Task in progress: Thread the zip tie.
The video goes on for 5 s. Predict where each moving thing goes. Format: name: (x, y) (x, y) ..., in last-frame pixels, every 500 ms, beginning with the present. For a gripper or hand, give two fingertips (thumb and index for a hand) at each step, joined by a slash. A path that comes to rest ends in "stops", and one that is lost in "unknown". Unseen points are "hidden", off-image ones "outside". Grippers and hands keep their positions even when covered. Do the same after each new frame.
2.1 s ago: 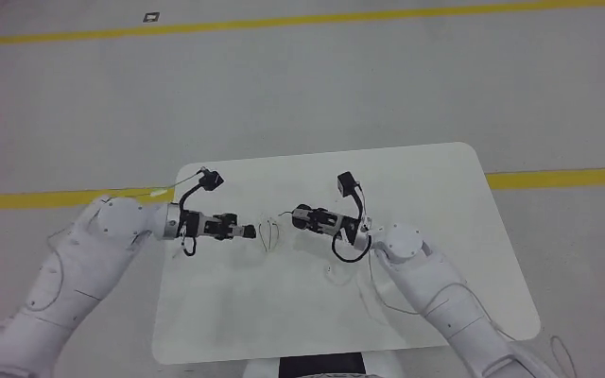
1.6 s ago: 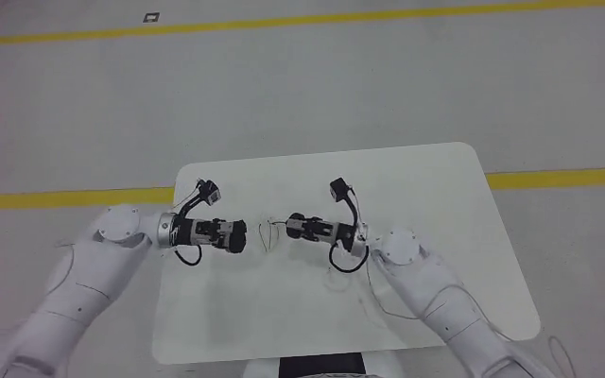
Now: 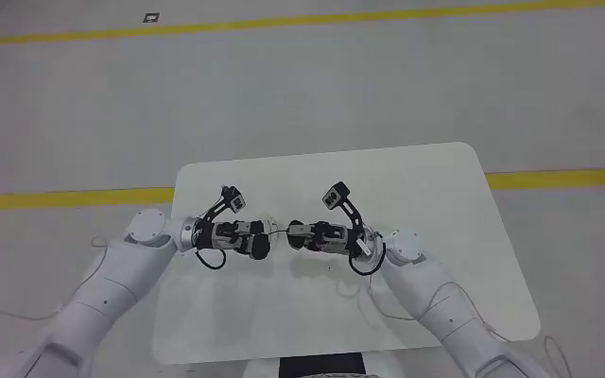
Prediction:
black zip tie: (285, 232) (283, 233) (280, 236) (276, 240) (275, 243) (276, 246) (276, 248) (275, 250) (272, 250) (258, 244) (237, 232)
hand on the left: outside outside (599, 15)/(593, 15) outside outside (352, 25)/(346, 29) outside outside outside outside outside
hand on the right: outside outside outside (531, 73)/(528, 100) (506, 70)/(507, 95) (495, 44)/(501, 62) outside outside outside outside outside
robot's left gripper: (268, 249)/(260, 226) (271, 251)/(264, 228) (275, 253)/(267, 229) (274, 253)/(262, 229) (276, 249)/(271, 238) (276, 250)/(272, 241) (277, 250)/(276, 246) (277, 249)/(277, 247) (276, 248)/(276, 248) (272, 246)/(272, 246) (268, 233)/(268, 233)
robot's right gripper: (286, 230)/(286, 231) (285, 233)/(285, 234) (282, 235)/(281, 236) (278, 240)/(278, 240) (279, 243)/(279, 243) (279, 248)/(279, 248) (279, 248)/(279, 248) (277, 250)/(277, 251) (276, 251)/(276, 251) (301, 232)/(296, 250) (304, 232)/(299, 251)

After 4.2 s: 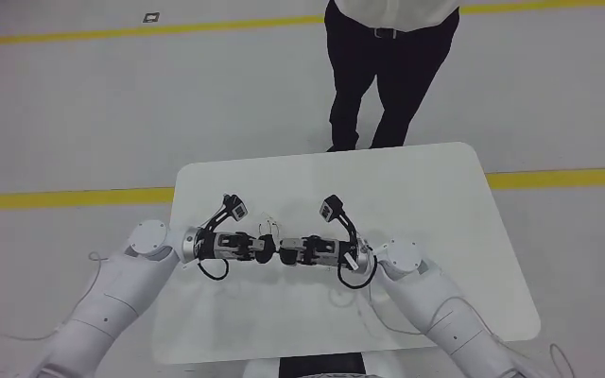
black zip tie: (270, 250) (250, 239) (229, 227) (212, 218) stops
robot's left gripper: (275, 248)/(275, 248) (273, 247)/(273, 247) (249, 221)/(249, 221) (223, 213)/(223, 213) stops
robot's right gripper: (281, 243)/(279, 250) (304, 232)/(299, 251) (304, 232)/(299, 251) (304, 232)/(298, 251) (251, 237)/(286, 248) (244, 237)/(284, 240) (235, 223)/(281, 225) (235, 228)/(282, 224) (230, 231)/(278, 229) (233, 236)/(282, 232) (229, 235)/(277, 231)

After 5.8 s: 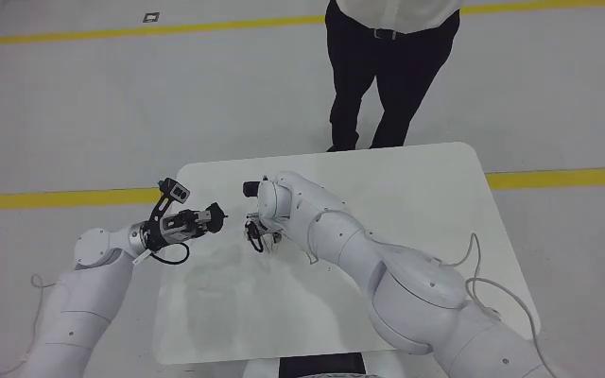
robot's right gripper: (244, 238)/(277, 235) (252, 237)/(275, 234) (257, 238)/(277, 235) (263, 239)/(280, 235) (264, 242)/(280, 238) (262, 243)/(276, 238) (265, 245)/(274, 241) (268, 246)/(276, 243) stops

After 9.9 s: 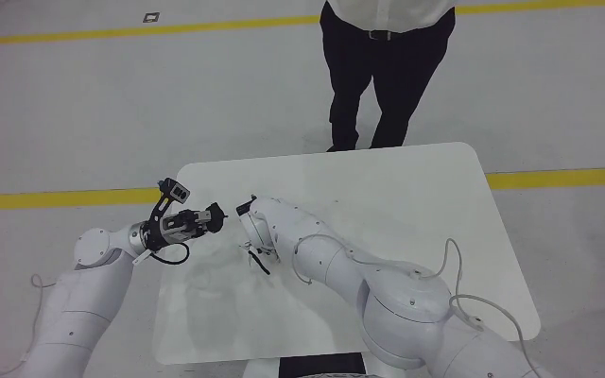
hand on the right: outside outside outside outside outside outside outside outside (372, 31)/(377, 39) (279, 71)/(290, 75) (88, 79)/(109, 84)
robot's right gripper: (267, 251)/(280, 244) (271, 250)/(279, 245) (275, 248)/(277, 247) (272, 250)/(279, 246) (275, 251)/(279, 248) (276, 248)/(276, 248) (271, 245)/(272, 244) (268, 242)/(269, 242) (264, 241)/(265, 241) (264, 240)/(265, 240) (263, 231)/(264, 231)

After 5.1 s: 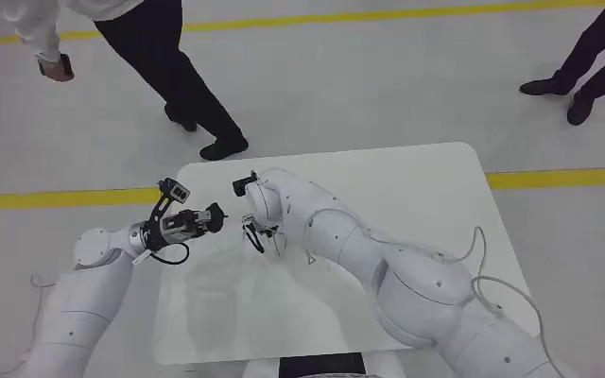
black zip tie: (212, 217) (212, 217) (212, 217) (212, 217) (212, 217) (211, 217) (210, 213) (208, 210) (208, 202) (208, 194) (208, 189)
black zip tie: (267, 230) (264, 222) (269, 218) (277, 202) (272, 189) (265, 178) (262, 164) (260, 150) (254, 148) (248, 150) (244, 150)
hand on the right: (45, 73)/(68, 79) (59, 72)/(76, 69) outside outside outside outside outside outside outside outside outside
robot's left gripper: (223, 213)/(223, 213) (223, 213)/(223, 213) (223, 213)/(223, 213) (223, 213)/(223, 213) (223, 213)/(223, 213) (223, 213)/(223, 213) (223, 213)/(223, 213) (221, 207)/(221, 207) (219, 199)/(219, 199) (217, 187)/(217, 187) (219, 182)/(219, 182)
robot's right gripper: (264, 230)/(264, 230) (258, 221)/(259, 221) (269, 221)/(270, 221) (275, 206)/(275, 206) (265, 185)/(266, 185) (265, 176)/(266, 176) (256, 157)/(256, 157) (258, 153)/(259, 153) (246, 151)/(246, 151) (246, 155)/(247, 155) (239, 159)/(239, 159)

